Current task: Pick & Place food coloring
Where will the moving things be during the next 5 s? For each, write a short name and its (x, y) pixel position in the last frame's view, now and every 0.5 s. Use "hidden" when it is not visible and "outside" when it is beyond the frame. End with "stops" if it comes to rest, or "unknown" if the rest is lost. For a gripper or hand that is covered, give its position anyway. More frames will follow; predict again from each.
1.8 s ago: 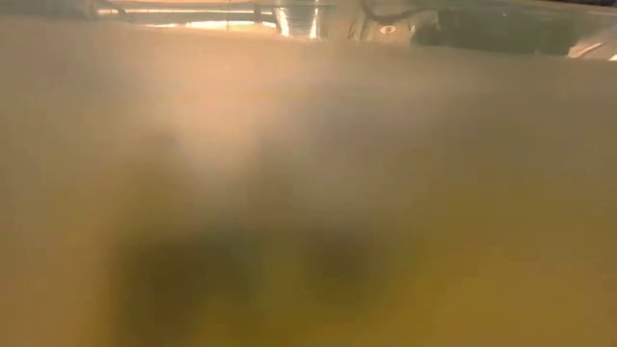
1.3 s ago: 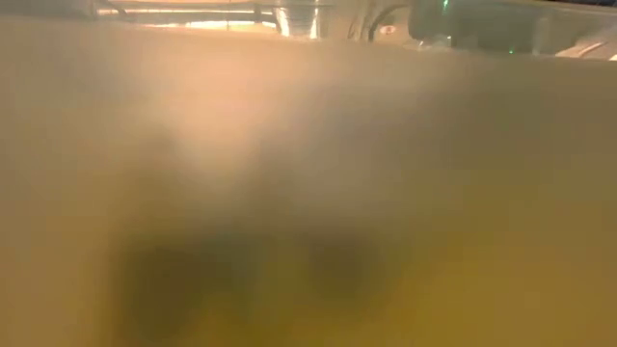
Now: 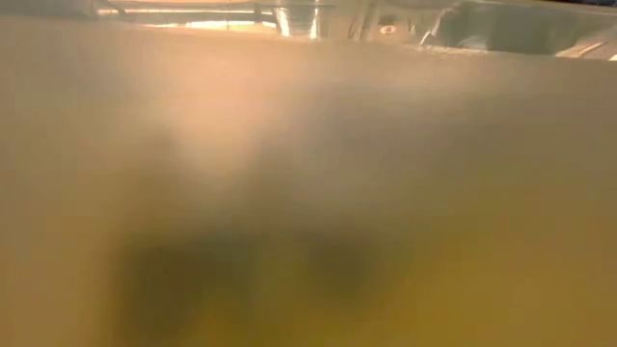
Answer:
food coloring box: hidden hidden (603, 19) hidden hidden (567, 34) (567, 63) (567, 97) (567, 123) (567, 149) (567, 154)

